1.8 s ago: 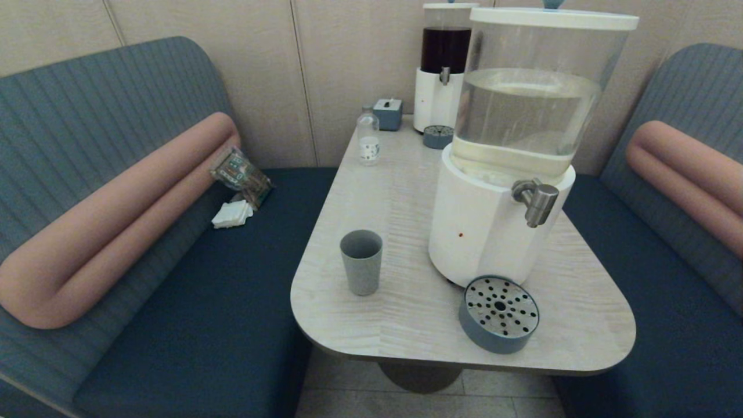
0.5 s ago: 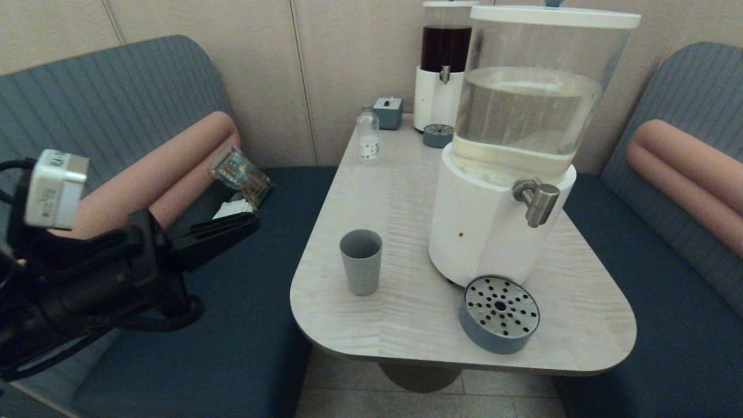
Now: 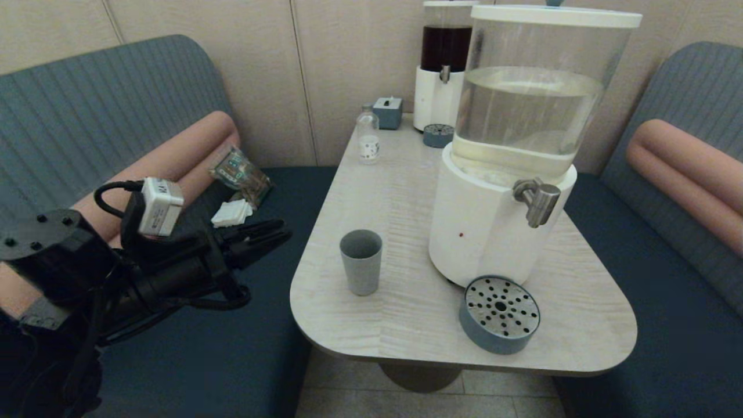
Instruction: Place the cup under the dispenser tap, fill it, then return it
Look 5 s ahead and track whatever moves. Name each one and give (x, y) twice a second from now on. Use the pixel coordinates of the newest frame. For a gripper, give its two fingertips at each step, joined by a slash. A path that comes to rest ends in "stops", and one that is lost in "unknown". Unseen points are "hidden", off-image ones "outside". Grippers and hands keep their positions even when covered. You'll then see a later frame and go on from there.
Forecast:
grey plastic cup: (361, 262) (361, 262) (361, 262) (361, 262) (361, 262) (365, 260) (375, 254) (437, 259) (477, 264) (491, 269) (503, 273)
robot's left gripper: (280, 220)/(285, 226) (290, 222)/(309, 249) (312, 246)/(328, 280) (331, 249)/(348, 283) (355, 248)/(373, 283) (362, 250)/(377, 273) (380, 251)/(394, 272) (443, 253)/(465, 278) (475, 256)/(497, 283) (493, 259)/(514, 286) (492, 265)/(516, 295)

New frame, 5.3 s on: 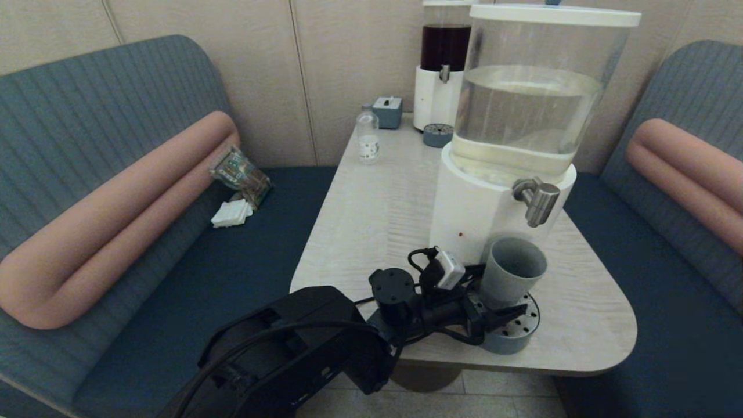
robot's left gripper: (489, 262)/(518, 298) (481, 260)/(515, 299) (468, 273)/(504, 316) (442, 285)/(474, 323) (349, 185)/(350, 185) outside outside outside outside stops

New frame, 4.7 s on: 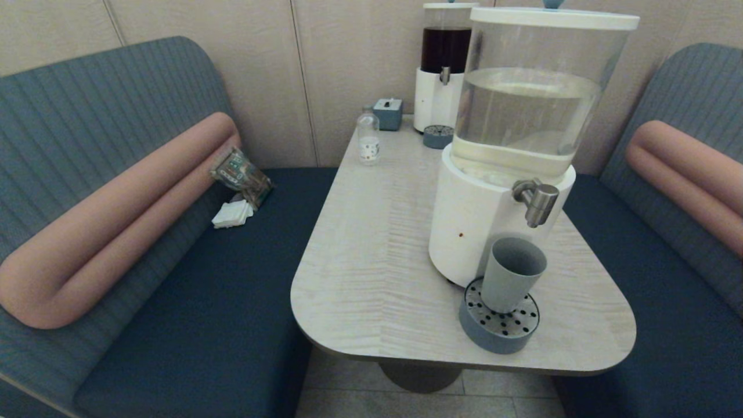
robot's right gripper: outside outside outside (716, 188)/(718, 188) (611, 161)/(612, 160) (569, 174)/(570, 173) (557, 180)/(558, 179) (536, 180)/(537, 180) (531, 187)/(532, 187) (527, 184)/(528, 184) (525, 179)/(527, 179)

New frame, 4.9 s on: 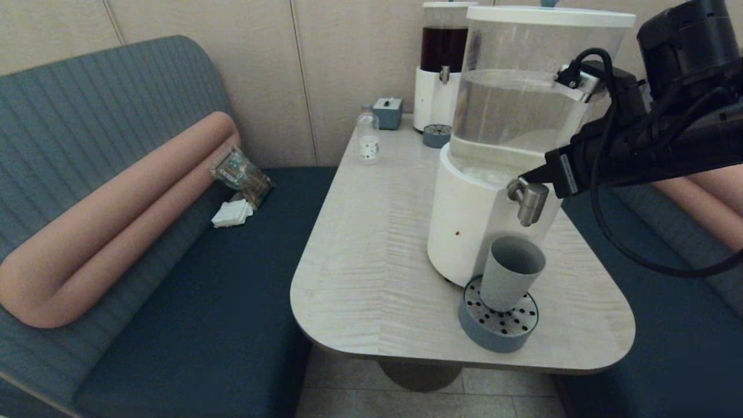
robot's right gripper: (525, 179)/(526, 178) (526, 178)/(527, 178) (521, 179)/(522, 179) (520, 179)/(522, 179) (517, 180)/(518, 179) (527, 165)/(528, 165) (565, 155)/(566, 155) (710, 192)/(711, 192) outside outside outside

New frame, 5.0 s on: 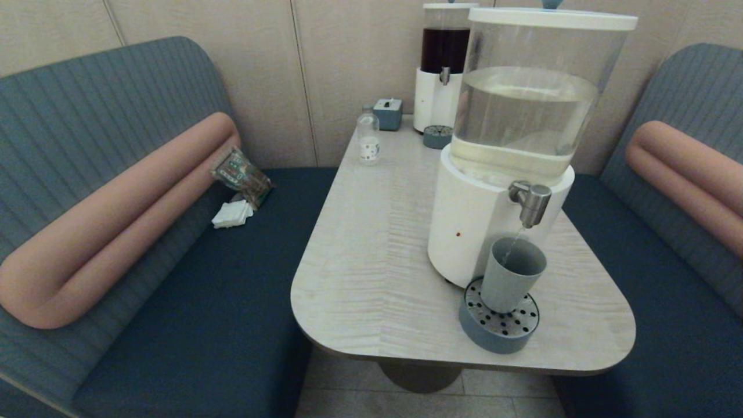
robot's left gripper: outside outside outside outside outside (161, 166)/(161, 166) (298, 175)/(298, 175) (393, 165)/(394, 165) (429, 169)/(430, 170) (465, 180)/(466, 181) (479, 185)/(479, 186)

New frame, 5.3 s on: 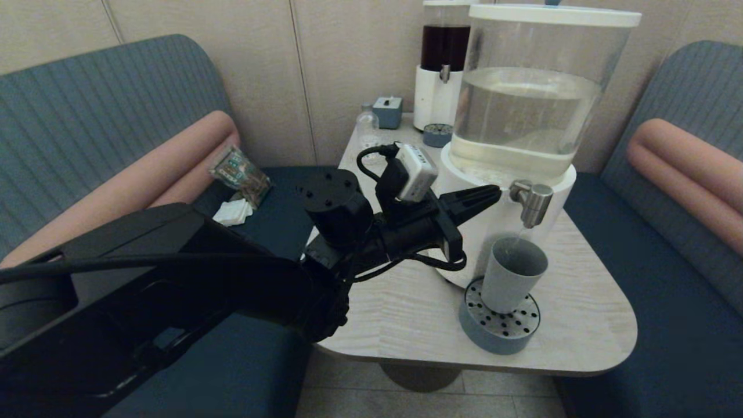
metal dispenser tap handle: (534, 203) (534, 203) (535, 203) (537, 203) (538, 203) (543, 204) stops
robot's left gripper: (493, 187)/(494, 188) (504, 188)/(505, 188) (508, 185)/(509, 186) (510, 184)/(511, 185) (515, 178)/(515, 179) (534, 179)/(535, 180) (551, 180)/(552, 181) (542, 192)/(543, 193) (486, 200)/(487, 201) (371, 173)/(372, 173) (210, 106)/(211, 106)

